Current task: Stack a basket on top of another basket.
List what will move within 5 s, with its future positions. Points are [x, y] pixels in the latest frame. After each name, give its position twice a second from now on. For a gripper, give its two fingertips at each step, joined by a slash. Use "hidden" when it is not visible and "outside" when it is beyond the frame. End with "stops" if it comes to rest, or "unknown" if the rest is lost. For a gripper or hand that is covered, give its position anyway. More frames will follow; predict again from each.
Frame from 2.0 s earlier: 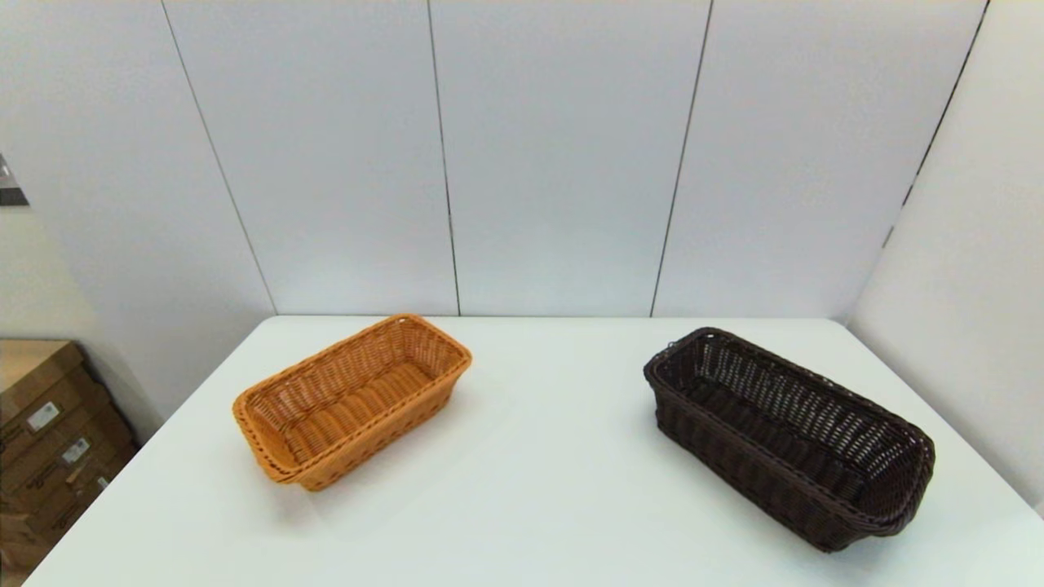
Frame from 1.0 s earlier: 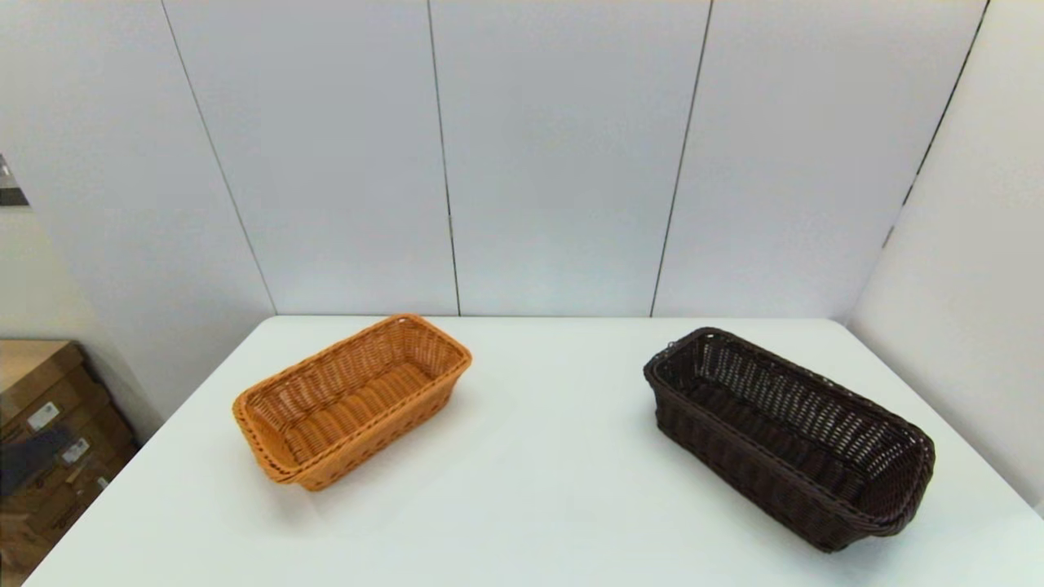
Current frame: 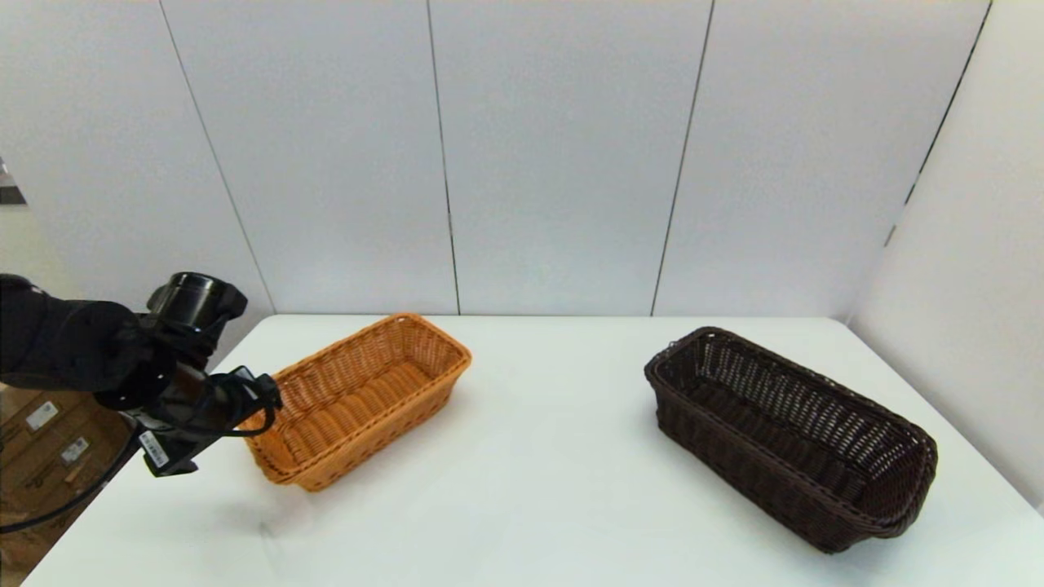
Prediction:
orange wicker basket: [354, 401] [354, 401] [354, 401] [355, 400] [358, 398] [394, 383] [428, 399] [498, 445] [540, 450] [537, 467] [537, 469]
left gripper: [281, 404]/[197, 468] [313, 421]/[237, 480] [314, 432]/[244, 490] [305, 439]/[257, 478] [295, 449]/[275, 463] [321, 429]/[301, 441] [333, 439]/[312, 447] [384, 457]/[365, 462] [429, 455]/[413, 461] [435, 472]/[419, 474] [446, 461]/[410, 469]

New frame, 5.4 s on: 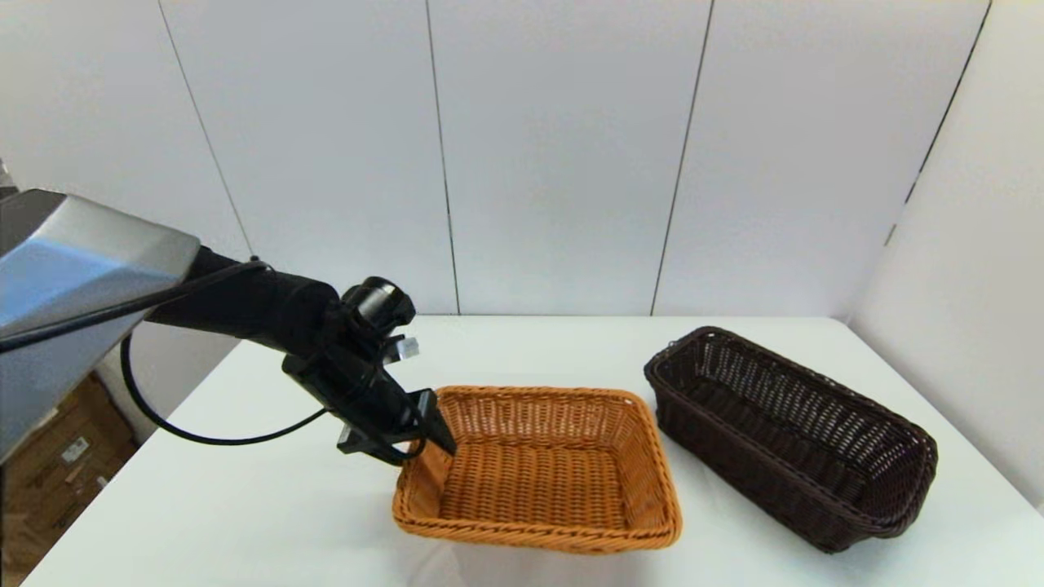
left gripper: [455, 452]/[403, 465] [361, 404]/[292, 420] [199, 470]/[90, 489] outside outside outside outside outside outside outside outside
right gripper: outside outside outside outside outside outside outside outside [910, 417]/[1034, 473] [867, 445]/[978, 509] [842, 473]/[929, 531]

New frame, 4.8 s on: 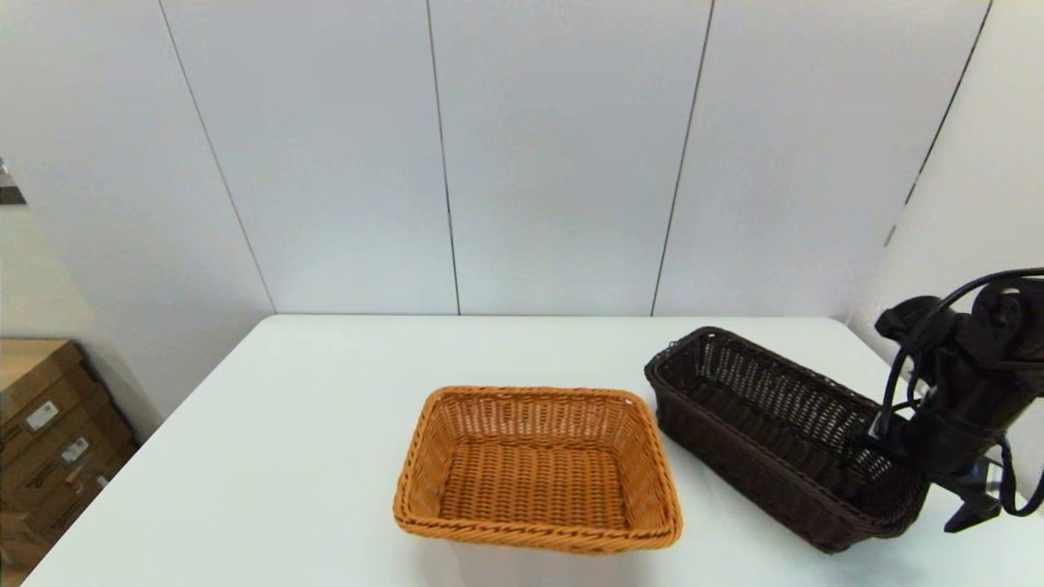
dark brown wicker basket: [788, 437] [788, 437] [793, 434] [803, 422] [822, 368] [793, 327] [669, 350] [586, 365] [544, 381] [544, 403] [545, 416]
right gripper: [842, 461]/[945, 530] [852, 492]/[905, 526] [866, 490]/[898, 509] [884, 476]/[900, 486] [911, 423]/[927, 433] [899, 378]/[918, 389] [787, 385]/[807, 395] [703, 389]/[722, 398] [651, 394]/[668, 402] [642, 410]/[659, 416] [640, 421]/[656, 427]

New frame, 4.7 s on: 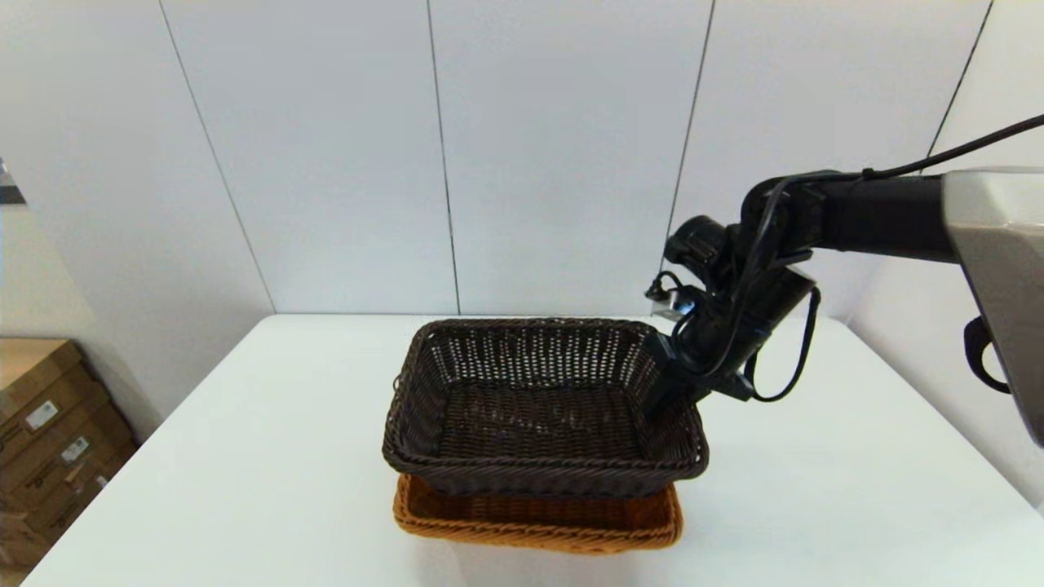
dark brown wicker basket: [545, 409] [545, 420] [544, 426] [539, 427] [535, 439] stops
right gripper: [641, 414]/[657, 421] [640, 425]/[656, 430] [637, 429]/[653, 434] [635, 430]/[652, 435] [615, 412]/[671, 434] [670, 372]/[739, 400] [719, 341]/[794, 372] outside outside outside outside

